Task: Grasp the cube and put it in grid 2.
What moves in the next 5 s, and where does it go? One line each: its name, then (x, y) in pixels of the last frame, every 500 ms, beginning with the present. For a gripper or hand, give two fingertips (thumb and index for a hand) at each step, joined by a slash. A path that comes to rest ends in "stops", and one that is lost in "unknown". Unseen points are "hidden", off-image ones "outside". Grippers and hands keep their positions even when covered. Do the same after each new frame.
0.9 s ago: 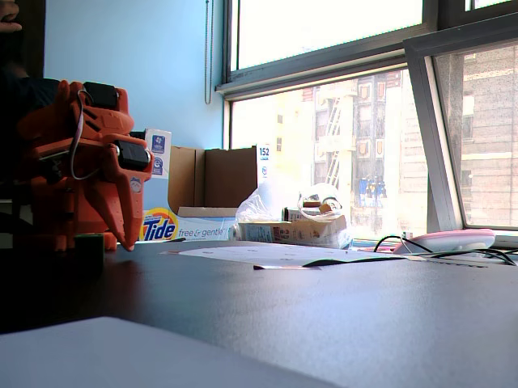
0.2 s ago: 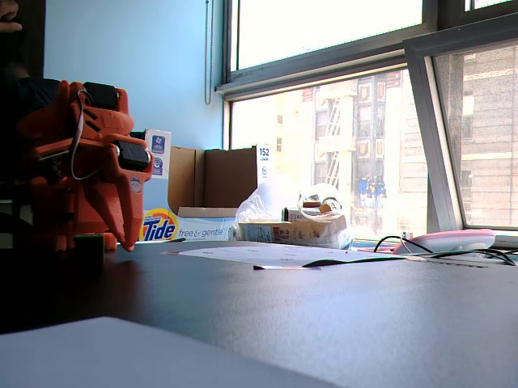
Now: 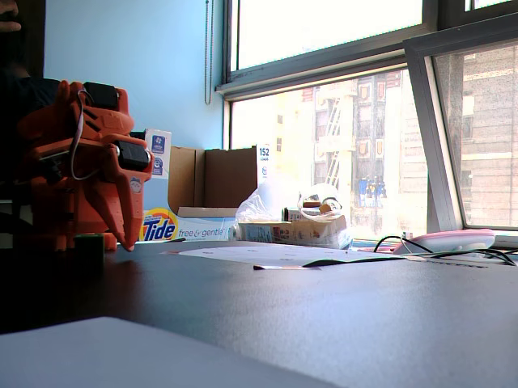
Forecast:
green cube: (89, 251) (89, 251) (89, 251) (89, 251) (89, 251) (89, 251) (98, 249) (105, 248) (109, 248) (118, 233) (167, 176)
orange gripper: (127, 250)/(132, 250) (127, 250)/(132, 250) (126, 243)/(130, 244) (117, 220)/(139, 203) (89, 225)/(104, 208) (79, 241)/(83, 232) (76, 247)/(77, 242) (87, 246)/(103, 241) (99, 244)/(119, 242) (109, 229)/(126, 230) (154, 173)/(178, 172)
person's hand: (20, 27)/(17, 10) (21, 25)/(18, 9) (20, 27)/(15, 13) (20, 31)/(17, 15) (20, 31)/(17, 16) (21, 34)/(19, 17) (22, 44)/(23, 29) outside outside outside outside

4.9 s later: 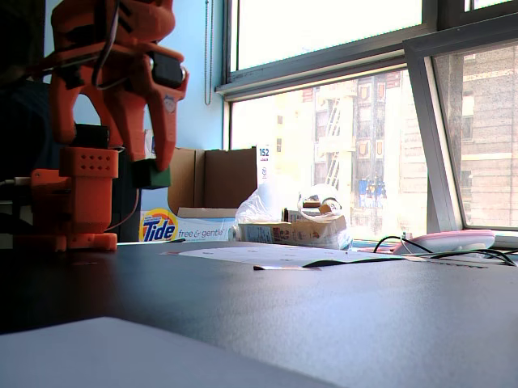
green cube: (151, 174) (228, 185) (295, 200) (310, 223) (316, 242) (316, 247) stops
orange gripper: (139, 171)/(163, 169) (215, 183)/(241, 182) (281, 198)/(310, 198) (297, 221)/(325, 221) (303, 240)/(331, 242) (296, 251)/(331, 256) (304, 203)/(349, 200) (219, 139)/(257, 123) (139, 152)/(159, 137) (124, 236)/(129, 235) (124, 245)/(129, 246)

